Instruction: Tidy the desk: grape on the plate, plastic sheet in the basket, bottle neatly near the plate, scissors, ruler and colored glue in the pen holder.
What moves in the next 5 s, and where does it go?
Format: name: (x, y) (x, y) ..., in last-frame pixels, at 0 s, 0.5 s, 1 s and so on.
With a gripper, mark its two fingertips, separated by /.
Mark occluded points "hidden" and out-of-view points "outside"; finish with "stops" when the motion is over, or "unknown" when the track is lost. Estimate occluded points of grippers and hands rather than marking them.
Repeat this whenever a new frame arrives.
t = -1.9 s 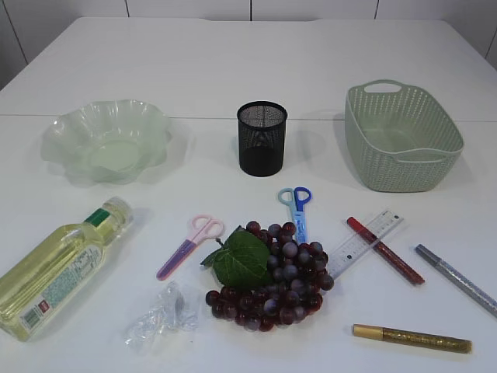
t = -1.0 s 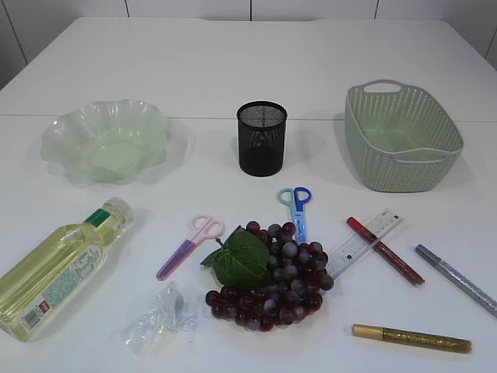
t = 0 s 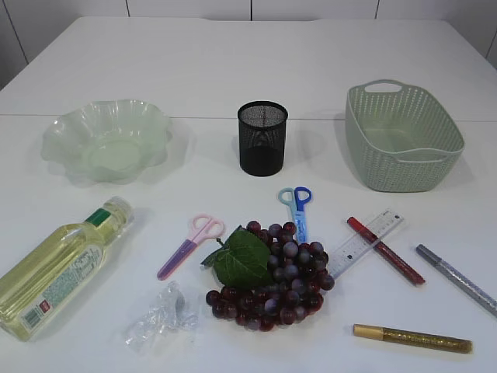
robot's left gripper: outside outside outside (22, 161)/(60, 165) (168, 164)/(204, 166) (237, 194)/(273, 188) (262, 243)/(309, 232) (265, 247)/(309, 223) (263, 271)/(305, 248) (263, 283)/(305, 260) (272, 280)/(296, 267)

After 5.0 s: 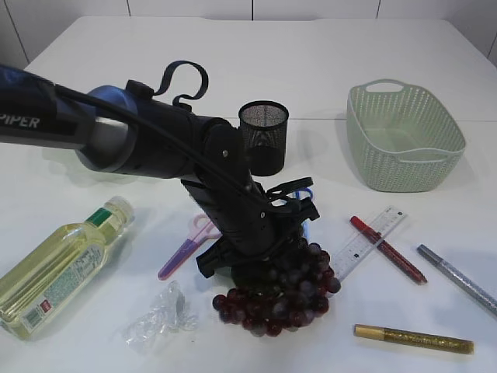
bunch of dark red grapes: (277, 283) (278, 283) (279, 282) (281, 265) (286, 224) (292, 171) (256, 96) (151, 40) (95, 51) (111, 105) (114, 136)
robot's left gripper: (272, 280)/(296, 267) (278, 277)/(291, 270) (284, 274)/(285, 273) (288, 249)/(289, 249) (288, 212)/(289, 212) (290, 170)/(291, 169) (267, 67)/(268, 66) outside (88, 20)/(88, 19) (108, 77)/(110, 74) (93, 105)/(118, 80)

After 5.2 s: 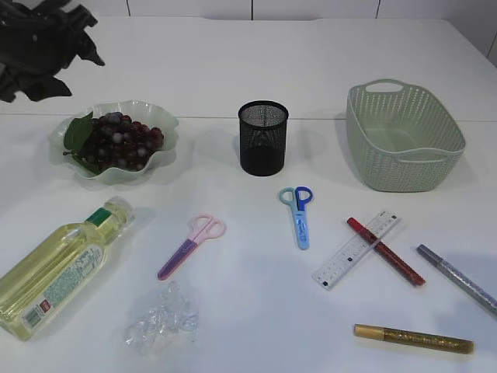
crumpled clear plastic sheet: (162, 319) (162, 319) (162, 319) (162, 319) (162, 319) (162, 319) (162, 319) (162, 320) (162, 327) (155, 326) (166, 276)
robot's left gripper: (78, 82)/(105, 57) outside/(29, 20) outside/(3, 80) (57, 193)/(88, 208) (137, 247)/(179, 274) (150, 287)/(189, 320) (159, 291)/(196, 324) (162, 307)/(191, 335) (171, 313)/(183, 324) (156, 325)/(167, 337) (174, 266)/(186, 275)

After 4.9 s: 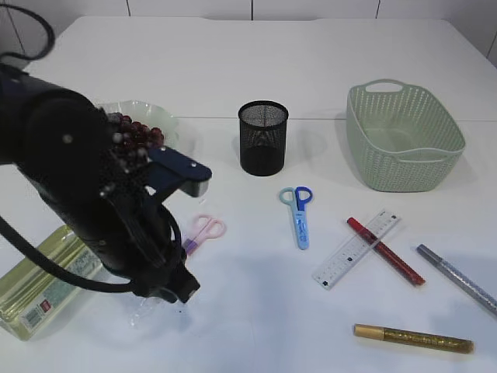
crumpled clear plastic sheet: (159, 296) (187, 211) (214, 175) (261, 155) (298, 152) (316, 158) (327, 161) (328, 159) (329, 156) stops
robot's left gripper: (164, 286)/(175, 297) (190, 198)/(204, 205) (206, 167)/(222, 171) (263, 155)/(279, 152) (291, 149)/(307, 144) (320, 163)/(335, 164) (321, 160)/(336, 161) (323, 157)/(338, 158) (324, 155)/(339, 156) stops
robot's right gripper: outside outside outside (467, 202)/outside (423, 143)/(445, 175) (400, 110)/(411, 151) (403, 74)/(406, 121) (389, 87)/(393, 134) (378, 11)/(382, 67) (358, 51)/(371, 82) (335, 88)/(350, 109)

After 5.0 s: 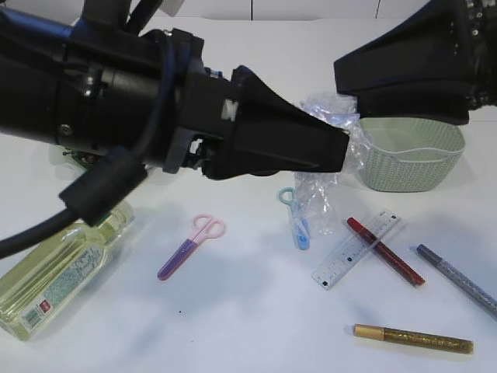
crumpled clear plastic sheet: (330, 155) (327, 142) (331, 131) (335, 127) (334, 125) (333, 126) (335, 129) (336, 117) (338, 76) (362, 69) (379, 98)
robot's left gripper: (325, 154)/(340, 154) (322, 144)/(338, 143) (327, 127)/(343, 124) (333, 122)/(350, 118) (333, 123)/(350, 119) (330, 123)/(353, 117) (312, 118)/(363, 105) (299, 132)/(339, 130) (265, 214)/(291, 248) (144, 223)/(176, 244) (51, 212)/(87, 223)
robot's right gripper: (335, 85)/(351, 107) (342, 66)/(356, 91) (318, 62)/(332, 92) (321, 67)/(330, 88) (325, 75)/(327, 80) (326, 75)/(326, 76) (326, 76)/(326, 77) (327, 78)/(327, 79) (341, 40)/(341, 41) (370, 23)/(370, 24) (382, 75)/(383, 76)

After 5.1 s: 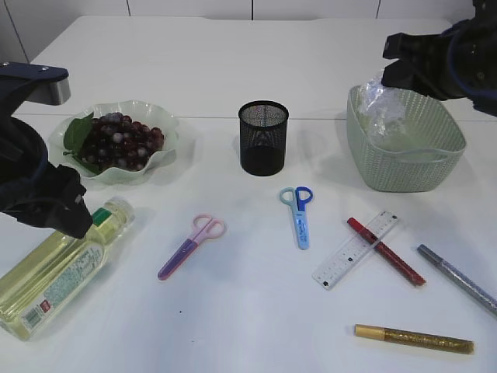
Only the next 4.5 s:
crumpled clear plastic sheet: (381, 104) (404, 104) (397, 145) (393, 140) (386, 137) stops
robot's left gripper: (47, 214)/(84, 225) (43, 219)/(80, 230) (45, 226)/(81, 236) (42, 233)/(78, 242) (37, 230)/(72, 241) (30, 228)/(64, 241) outside/(32, 237) (1, 248)/(46, 273) (20, 242)/(60, 265) (29, 253)/(67, 276)
robot's right gripper: (386, 78)/(387, 78) (406, 82)/(407, 82) (398, 80)/(424, 86) (382, 79)/(411, 90) (455, 94)/(494, 101) outside outside outside outside outside

